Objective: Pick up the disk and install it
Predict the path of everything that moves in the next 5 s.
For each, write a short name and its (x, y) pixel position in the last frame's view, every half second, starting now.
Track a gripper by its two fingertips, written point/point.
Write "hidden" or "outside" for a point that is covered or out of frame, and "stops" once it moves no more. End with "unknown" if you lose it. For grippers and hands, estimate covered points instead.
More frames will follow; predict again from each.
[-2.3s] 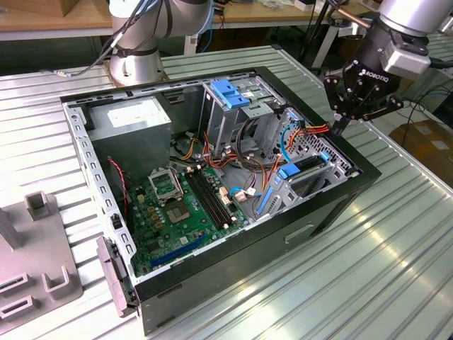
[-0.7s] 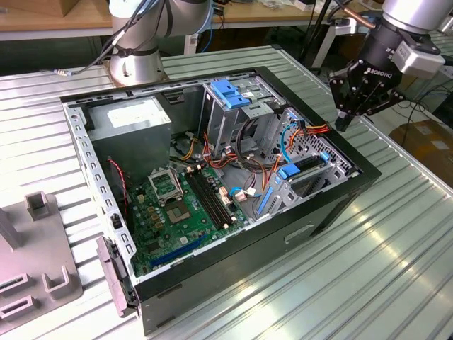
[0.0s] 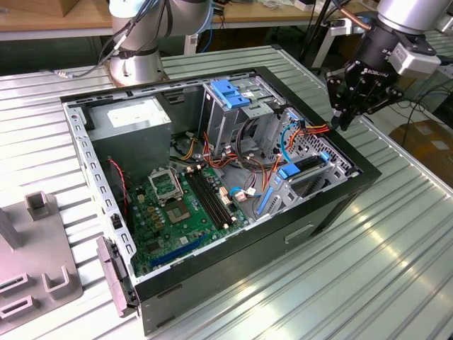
gripper: (338, 124)/(339, 125) (335, 123)/(342, 124) (334, 124)/(341, 125) (332, 124)/(340, 125) (331, 125)/(339, 125) (331, 125)/(338, 125) (328, 124)/(339, 125) stops

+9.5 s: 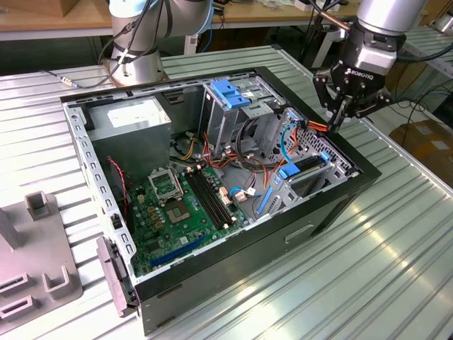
multicoloured SATA power cable: (307, 129) (307, 129) (305, 130) (304, 131) (302, 132) (301, 133) (300, 134) stops
gripper: (331, 126)/(334, 127) (330, 127)/(334, 128) (328, 128)/(331, 129) (324, 129)/(328, 130) (322, 130)/(326, 131) (320, 131)/(324, 132) (318, 132)/(321, 134) (317, 133)/(320, 135) stops

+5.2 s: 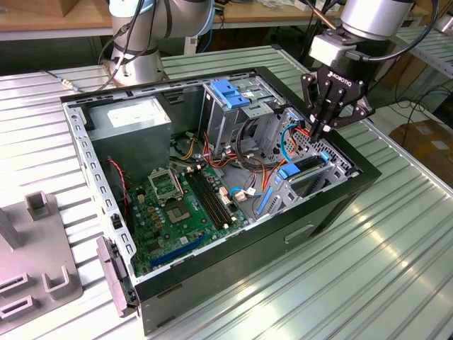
gripper: (315, 134)/(318, 136) (315, 134)/(318, 136) (314, 134)/(317, 137) (315, 137)/(318, 140) (315, 140)/(318, 142) (315, 142)/(317, 144) (313, 144)/(316, 146) (313, 147)/(316, 149) (313, 148)/(316, 151) stops

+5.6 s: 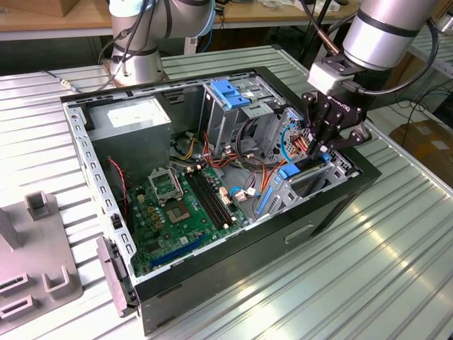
gripper: (312, 152)/(315, 154) (312, 153)/(314, 156) (311, 154)/(314, 156) (312, 149)/(318, 154) (313, 148)/(318, 152) (316, 150)/(316, 150) (316, 150)/(316, 150) (316, 149)/(316, 150) (318, 144)/(319, 144) (321, 136)/(321, 136) (312, 126)/(312, 127)

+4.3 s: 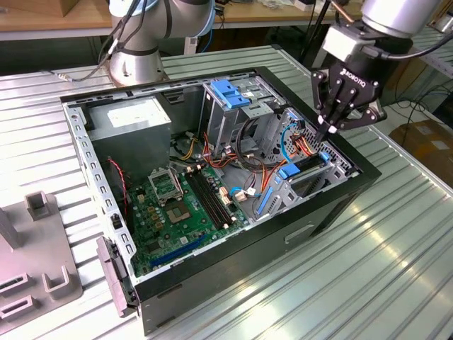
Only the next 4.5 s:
gripper: (321, 138)/(322, 138) (317, 131)/(317, 132) (308, 121)/(308, 121) (303, 116)/(303, 116) (301, 115)/(302, 116) (299, 115)/(303, 118) (294, 114)/(304, 120) (294, 117)/(303, 124) (297, 121)/(299, 123) (298, 122)/(301, 124)

